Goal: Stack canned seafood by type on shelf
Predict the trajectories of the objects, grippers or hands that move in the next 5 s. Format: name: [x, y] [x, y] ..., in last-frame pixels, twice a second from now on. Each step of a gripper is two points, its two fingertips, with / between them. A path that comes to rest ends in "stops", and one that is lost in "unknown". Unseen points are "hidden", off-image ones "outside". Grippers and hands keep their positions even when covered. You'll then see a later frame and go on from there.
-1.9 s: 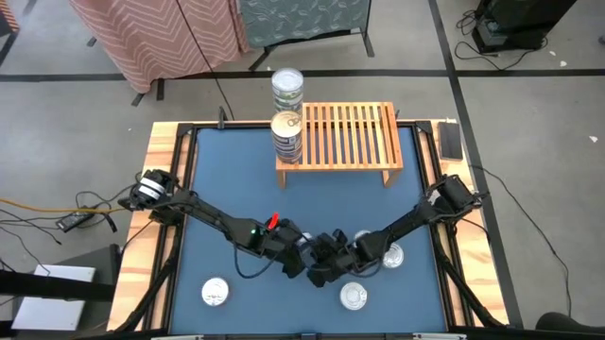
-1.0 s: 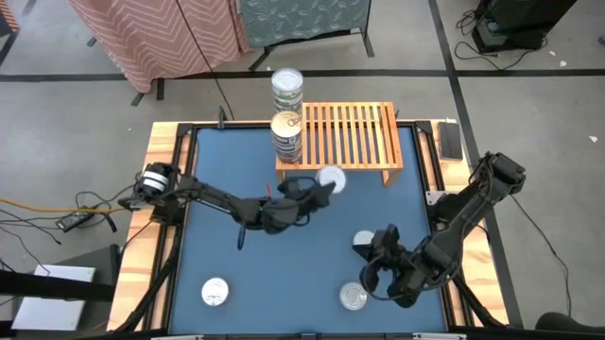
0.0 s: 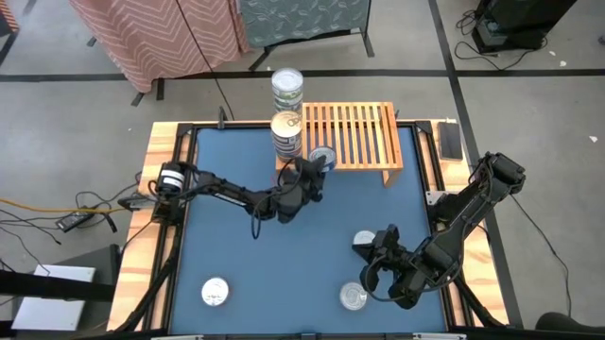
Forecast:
robot's left gripper: [326, 163]/[325, 155] [332, 166]/[325, 151] [333, 159]/[321, 144] [334, 168]/[327, 152] [334, 167]/[329, 151] [338, 168]/[333, 152] [345, 172]/[341, 156] [341, 175]/[336, 160] [324, 210]/[317, 196] [316, 224]/[311, 210] [316, 224]/[311, 212]
robot's right gripper: [353, 248]/[353, 247] [352, 249]/[353, 247] [351, 250]/[352, 248] [348, 243]/[349, 242] [339, 201]/[339, 201] [332, 195]/[332, 195] [332, 187]/[332, 187] [334, 189]/[334, 189] [329, 184]/[329, 184] [322, 176]/[322, 176] [317, 165]/[317, 165]

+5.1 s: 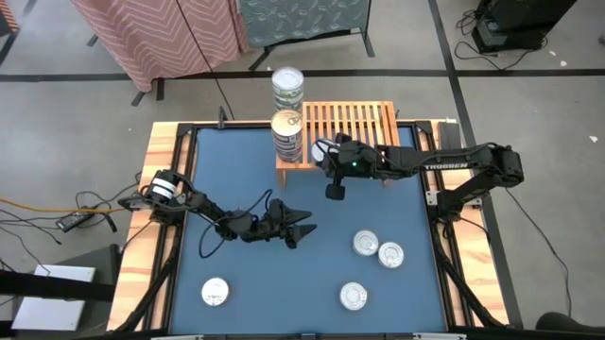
blue-label tuna can: [353, 296] [353, 296] [353, 296] [353, 296] [353, 296] [353, 295] [332, 277] [323, 268] [318, 263] stops
robot's left gripper: [316, 225]/[311, 214] [305, 246]/[292, 242] [286, 252]/[266, 252] [278, 268]/[257, 268] [278, 249]/[263, 249] [284, 256]/[278, 257] [286, 253]/[281, 254] [279, 256]/[283, 261] [278, 248]/[285, 250] [303, 278]/[304, 287] [295, 258]/[304, 275]
robot's right gripper: [316, 165]/[316, 165] [347, 235]/[347, 235] [355, 288]/[355, 288] [339, 276]/[339, 276] [335, 283]/[335, 283] [359, 299]/[359, 299] [337, 279]/[337, 279] [312, 263]/[312, 263] [336, 274]/[336, 274] [329, 273]/[329, 273] [325, 273]/[325, 273]

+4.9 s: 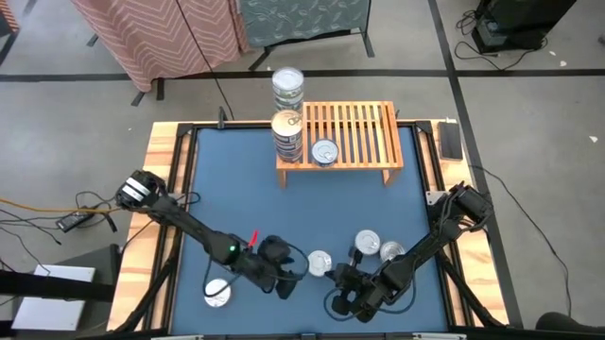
blue-label tuna can: [319, 263] [318, 262] [321, 261] [325, 260] [332, 258] [339, 257] [342, 256] [343, 256] [346, 254] [348, 250] [346, 226]
robot's left gripper: [294, 262]/[303, 278] [299, 256]/[310, 272] [299, 262]/[313, 269] [303, 258]/[317, 264] [322, 246]/[332, 258] [336, 241]/[339, 264] [337, 242]/[340, 264] [340, 244]/[342, 267] [337, 249]/[339, 267] [341, 250]/[343, 259] [339, 233]/[344, 239]
robot's right gripper: [325, 275]/[325, 275] [325, 272]/[325, 272] [325, 271]/[325, 271] [332, 272]/[332, 272] [332, 282]/[332, 282] [339, 287]/[339, 287] [340, 288]/[340, 288] [340, 287]/[340, 287] [341, 288]/[341, 288] [341, 289]/[341, 289] [355, 294]/[355, 294]

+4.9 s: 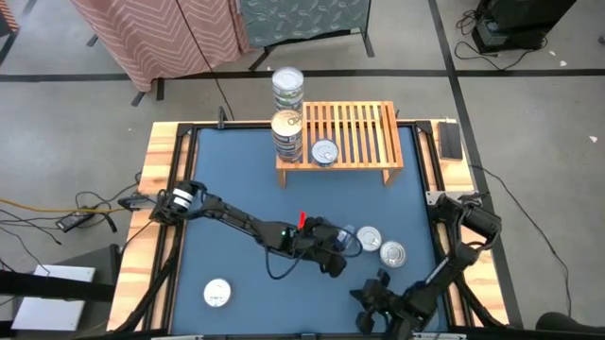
blue-label tuna can: [344, 239] [355, 176] [340, 162] [326, 150] stops
robot's left gripper: [339, 240]/[344, 247] [349, 185]/[355, 187] [326, 161]/[327, 158] [328, 158]/[328, 154] [325, 154]/[325, 150] [325, 156]/[325, 150] [327, 157]/[325, 149] [325, 157]/[321, 147] [321, 160]/[315, 150] [324, 160]/[316, 151] [319, 162]/[311, 153]
robot's right gripper: [350, 293]/[350, 293] [363, 297]/[363, 297] [363, 297]/[363, 297] [363, 296]/[363, 296] [363, 295]/[363, 295] [363, 295]/[363, 295] [363, 294]/[363, 294] [361, 266]/[361, 266] [362, 201]/[362, 201] [343, 188]/[343, 188] [336, 178]/[336, 178]

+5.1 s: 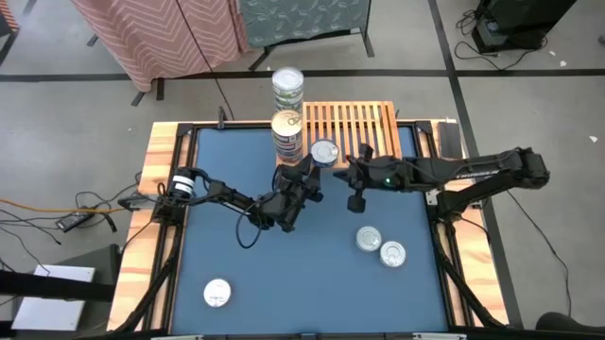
short silver can: [392, 254] [392, 254] [392, 254] [392, 254] [392, 254] [392, 254] [392, 254] [392, 254] [389, 265] [344, 294] [316, 312]
robot's left gripper: [318, 162]/[311, 153] [329, 160]/[321, 151] [328, 159]/[320, 150] [331, 163]/[322, 153] [333, 165]/[325, 156] [337, 172]/[329, 162] [348, 227]/[336, 227] [323, 270]/[305, 268] [316, 285]/[308, 288] [272, 227]/[277, 234] [250, 215]/[258, 226]
robot's right gripper: [334, 176]/[334, 176] [331, 173]/[331, 173] [330, 165]/[330, 165] [330, 165]/[330, 165] [331, 163]/[331, 163] [332, 161]/[332, 161] [361, 194]/[361, 194] [383, 251]/[383, 251] [385, 280]/[385, 280] [350, 291]/[350, 291] [322, 274]/[322, 274]

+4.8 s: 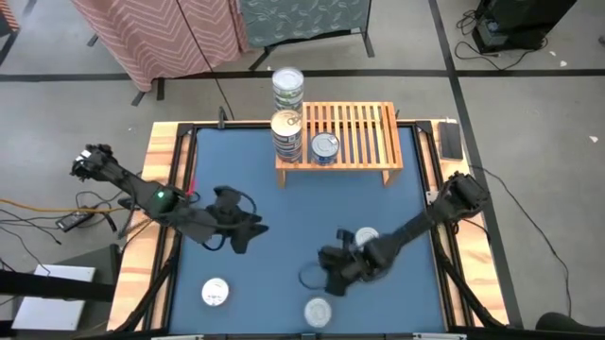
short silver can: [318, 312] [313, 312] [312, 312] [305, 304] [306, 256] [306, 244] stops
robot's left gripper: [263, 219]/[269, 228] [245, 216]/[253, 227] [244, 218]/[252, 230] [244, 218]/[252, 229] [254, 222]/[262, 232] [265, 238]/[272, 244] [283, 239]/[290, 242] [287, 242]/[293, 244] [285, 242]/[293, 243] [294, 240]/[302, 240] [293, 244]/[302, 246]
robot's right gripper: [326, 264]/[326, 264] [334, 306]/[334, 306] [320, 307]/[320, 307] [310, 301]/[310, 301] [310, 252]/[310, 252] [307, 247]/[307, 247] [306, 247]/[306, 247] [315, 246]/[315, 246] stops

